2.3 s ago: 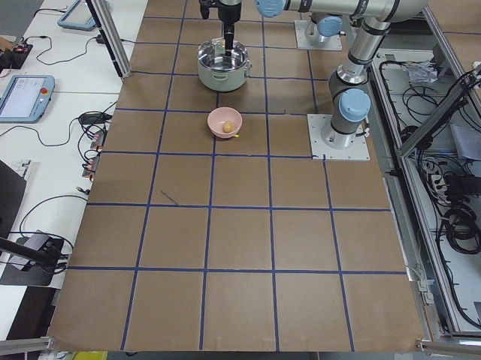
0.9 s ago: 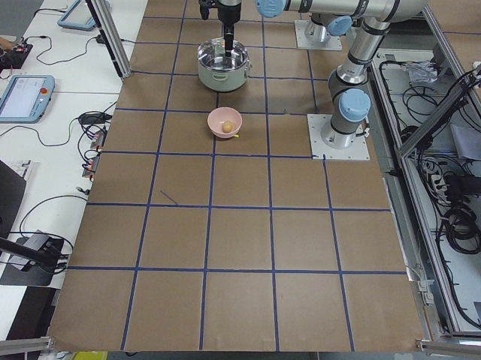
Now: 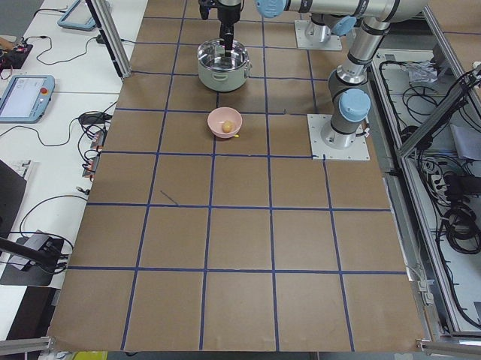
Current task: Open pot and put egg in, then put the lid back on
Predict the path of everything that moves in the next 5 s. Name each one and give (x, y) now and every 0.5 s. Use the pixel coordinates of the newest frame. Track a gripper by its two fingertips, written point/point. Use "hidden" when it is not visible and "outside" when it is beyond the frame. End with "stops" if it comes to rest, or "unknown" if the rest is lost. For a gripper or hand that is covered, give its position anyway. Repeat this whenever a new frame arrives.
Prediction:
glass pot lid: (222, 54) (222, 54) (222, 54) (222, 54) (221, 44) (220, 26) (221, 11) (224, 0) stops
robot's left gripper: (228, 57)/(227, 41) (228, 57)/(227, 42) (228, 59)/(228, 43) (227, 72)/(227, 56) (226, 99)/(225, 83) (222, 121)/(223, 105) (222, 128)/(224, 112) (223, 130)/(225, 115) stops
robot's right gripper: (222, 45)/(225, 35) (220, 49)/(224, 39) (221, 50)/(224, 41) (221, 50)/(223, 42) (220, 48)/(222, 42) (219, 26)/(220, 20) (219, 0)/outside outside outside stops

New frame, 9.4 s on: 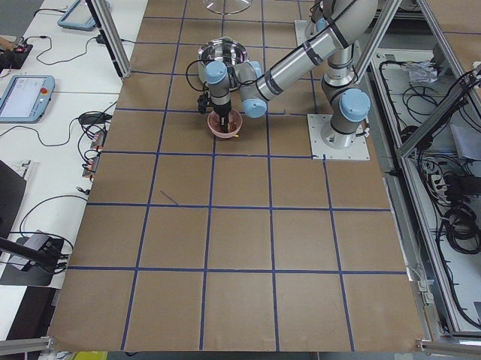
glass pot lid: (227, 2) (227, 2) (227, 2) (227, 2) (227, 2) (227, 2) (227, 2) (227, 2) (227, 2) (227, 2) (226, 13)
brown egg: (226, 127) (227, 127) (227, 121) (227, 101) (221, 75) (221, 67) (223, 66) stops
robot's left gripper: (226, 132)/(227, 123) (226, 132)/(227, 122) (226, 129)/(226, 119) (225, 107)/(225, 97) (217, 75)/(216, 66) (219, 63)/(218, 55) (223, 68)/(222, 60) (223, 68)/(223, 61) (223, 68)/(223, 60) (223, 62)/(224, 50) (228, 54)/(230, 41)

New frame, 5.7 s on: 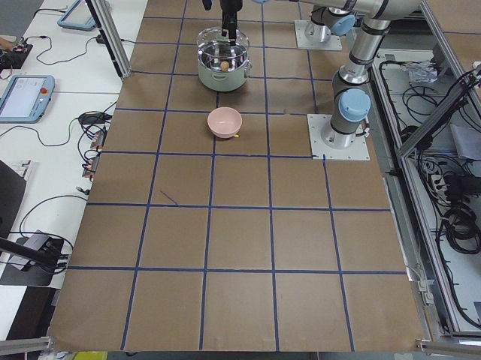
glass pot lid: (222, 42) (224, 46) (225, 49) (225, 53) stops
robot's right gripper: (223, 37)/(223, 32) (226, 45)/(226, 39) (228, 47)/(228, 42) (226, 48)/(226, 42) (226, 47)/(225, 42) (225, 48)/(225, 42) (224, 48)/(223, 43) (223, 47)/(222, 42) (224, 48)/(223, 42) (224, 48)/(223, 43) (224, 47)/(222, 37)

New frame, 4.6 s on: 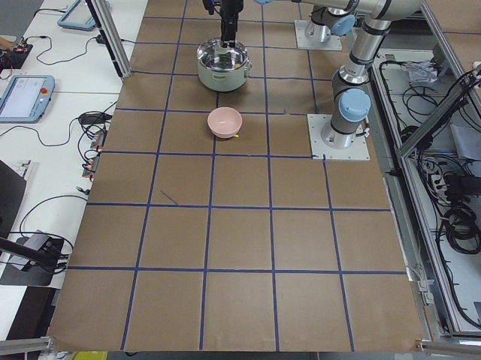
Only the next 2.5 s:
robot's right gripper: (224, 48)/(223, 43) (223, 46)/(221, 36) (214, 14)/(215, 5) outside outside outside

